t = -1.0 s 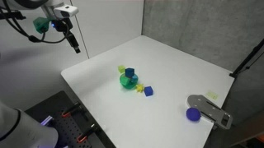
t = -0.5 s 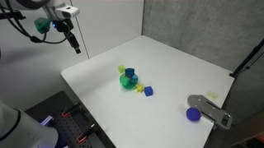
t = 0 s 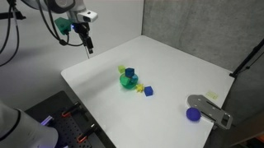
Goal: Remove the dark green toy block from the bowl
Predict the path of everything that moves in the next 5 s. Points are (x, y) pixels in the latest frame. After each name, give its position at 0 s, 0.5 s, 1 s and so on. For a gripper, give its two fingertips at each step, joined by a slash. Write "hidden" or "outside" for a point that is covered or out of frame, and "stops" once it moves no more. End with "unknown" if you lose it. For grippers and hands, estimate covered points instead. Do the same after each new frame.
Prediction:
green toy block: (125, 81) (125, 81) (125, 81) (125, 81) (125, 81) (125, 81) (125, 81) (125, 81) (125, 79) (124, 76) (124, 74)
dark teal-blue cube: (130, 73) (130, 73) (130, 73) (130, 73) (130, 73) (130, 73) (130, 73) (130, 73) (132, 72) (137, 70) (146, 70)
gripper: (91, 54)/(86, 47) (104, 61)/(99, 54) (116, 68)/(110, 62) (122, 73)/(117, 67) (126, 78)/(121, 72) (125, 82)/(120, 76) (128, 83)/(121, 78) (130, 83)/(123, 78) (129, 80)/(125, 77) (126, 75)/(122, 71) (123, 72)/(120, 68)

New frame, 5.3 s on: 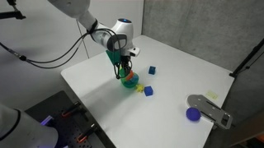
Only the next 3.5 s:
green toy block: (123, 73) (131, 94) (142, 113) (149, 118) stops
gripper: (126, 76)/(123, 72) (132, 89)/(130, 83) (134, 95)/(133, 85) (123, 86)/(122, 77) (113, 73)/(110, 65) (105, 62)/(100, 55) (100, 53)/(93, 46) (98, 54)/(89, 46)

